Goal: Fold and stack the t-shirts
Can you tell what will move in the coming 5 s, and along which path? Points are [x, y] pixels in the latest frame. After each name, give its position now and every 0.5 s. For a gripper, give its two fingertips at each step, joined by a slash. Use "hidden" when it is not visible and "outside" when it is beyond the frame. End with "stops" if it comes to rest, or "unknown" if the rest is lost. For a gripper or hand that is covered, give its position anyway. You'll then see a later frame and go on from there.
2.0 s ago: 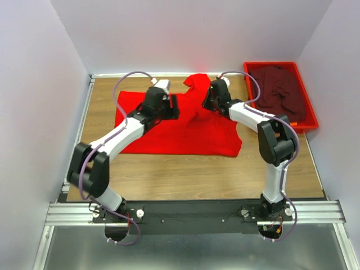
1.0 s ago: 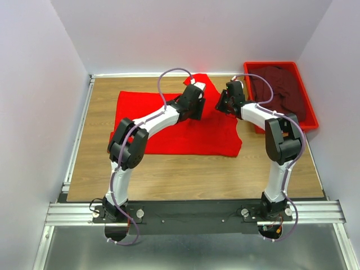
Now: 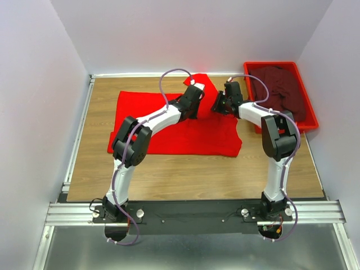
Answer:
robot's left gripper: [192, 114]/[193, 114] [192, 115]/[192, 115] [189, 117]/[189, 117] [186, 116]/[186, 116] [182, 116]/[188, 117] [184, 109]/[190, 110] [184, 111]/[189, 112] [184, 113]/[188, 113] [186, 113]/[186, 113] stops
robot's right gripper: [211, 109]/[215, 110] [212, 110]/[212, 110] [213, 110]/[213, 110] [214, 108]/[214, 108] [212, 107]/[216, 108] [210, 107]/[215, 108] [211, 110]/[216, 112] [210, 108]/[215, 110] [211, 109]/[212, 110] [209, 107]/[209, 107] [209, 105]/[209, 105]

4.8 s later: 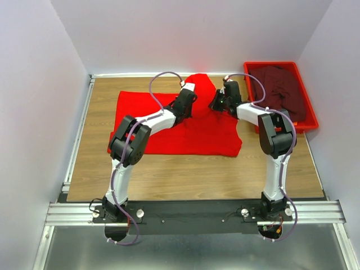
bright red t-shirt: [178, 120] [178, 120] [178, 120] [178, 120] [180, 125] [183, 131] stops
robot's left gripper: [186, 111]/[186, 111] [181, 112]/[188, 113] [153, 117]/[161, 115] [142, 138]/[149, 134] [143, 142]/[149, 138] [142, 152]/[149, 147] [120, 95]/[126, 90] [121, 95]/[127, 92] [123, 101]/[128, 98] [126, 101]/[129, 100] [127, 101]/[127, 101]
robot's right gripper: [209, 106]/[209, 106] [207, 103]/[213, 104] [211, 113]/[218, 115] [212, 138]/[220, 140] [215, 144]/[223, 147] [220, 151]/[228, 154] [205, 84]/[213, 86] [208, 79]/[215, 81] [206, 82]/[213, 84] [207, 84]/[214, 86] [209, 83]/[217, 85]

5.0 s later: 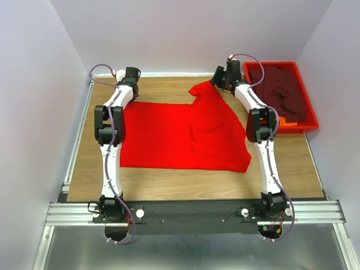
bright red t-shirt: [184, 132] [184, 132] [184, 132] [184, 132] [184, 129] [184, 130] [183, 135] [183, 137] [183, 139] stops
robot's left gripper: [127, 101]/[127, 101] [128, 102]/[128, 102] [129, 102]/[129, 102] [128, 97]/[128, 97] [124, 96]/[124, 96] [124, 98]/[124, 98] [122, 103]/[122, 103] [121, 108]/[121, 108] [117, 109]/[117, 109] [117, 115]/[117, 115] [121, 127]/[121, 127]
robot's right gripper: [209, 83]/[217, 85] [207, 86]/[213, 87] [208, 88]/[208, 88] [214, 86]/[214, 86] [221, 77]/[221, 77] [227, 85]/[227, 85] [234, 101]/[234, 101] [237, 110]/[237, 110] [238, 112]/[238, 112] [239, 116]/[239, 116] [236, 128]/[236, 128]

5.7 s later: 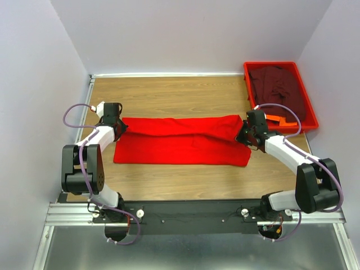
robot's left gripper: [121, 129]/[121, 129] [120, 127]/[120, 127] [116, 128]/[121, 124] [135, 114]/[141, 111] [143, 117]/[148, 115] [143, 118]/[148, 116] [143, 117]/[148, 116] [144, 117]/[149, 116] [145, 118]/[149, 116] [156, 122]/[162, 121] [183, 134]/[189, 135]
robot's right gripper: [236, 138]/[236, 138] [235, 137]/[235, 137] [231, 137]/[237, 140] [223, 123]/[229, 126] [220, 124]/[226, 126] [221, 125]/[222, 125] [222, 125]/[222, 125] [214, 125]/[214, 125] [198, 143]/[198, 143] [202, 145]/[209, 145] [222, 139]/[227, 140]

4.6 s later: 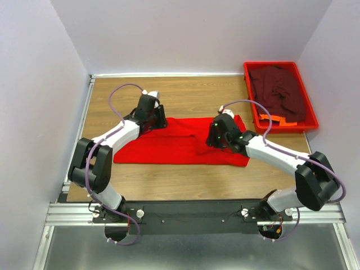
bright red t-shirt: [183, 141] [183, 141] [183, 141] [183, 141] [184, 143] [184, 143] [183, 142] [177, 135] [172, 124] [174, 121] [179, 122]
robot's left gripper: [161, 124]/[168, 124] [185, 134]/[191, 135] [186, 132]/[192, 133] [186, 132]/[192, 133] [186, 132]/[192, 134] [182, 129]/[188, 130] [163, 129]/[168, 128] [149, 130]/[154, 129] [145, 130]/[150, 129] [155, 141]/[159, 140] [177, 147]/[181, 147]
robot's right gripper: [207, 141]/[214, 142] [222, 140]/[227, 141] [227, 144]/[227, 144] [231, 144]/[231, 144] [234, 151]/[234, 151] [226, 134]/[232, 136] [222, 153]/[228, 154] [215, 142]/[221, 143] [208, 110]/[215, 112] [204, 102]/[214, 103] [203, 100]/[218, 101]

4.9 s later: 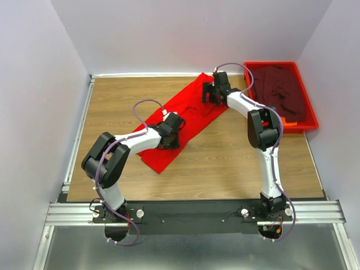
bright red t-shirt: [179, 122] [179, 122] [179, 122] [181, 123] [187, 126] [195, 129] [194, 128] [195, 128] [200, 129] stops
robot's left gripper: [173, 146]/[177, 146] [202, 154]/[206, 155] [169, 131]/[174, 131] [162, 144]/[165, 144] [178, 152]/[180, 153] [201, 157]/[204, 158] [180, 136]/[183, 136] [174, 157]/[175, 157] [181, 162]/[182, 162] [175, 162]/[181, 162] [167, 171]/[173, 171]
robot's right gripper: [203, 101]/[218, 101] [210, 95]/[225, 97] [211, 100]/[224, 102] [212, 106]/[221, 108] [211, 99]/[222, 100] [206, 96]/[218, 95] [204, 89]/[219, 88] [201, 95]/[216, 95] [198, 103]/[212, 103] [199, 101]/[214, 101] [213, 118]/[226, 121]

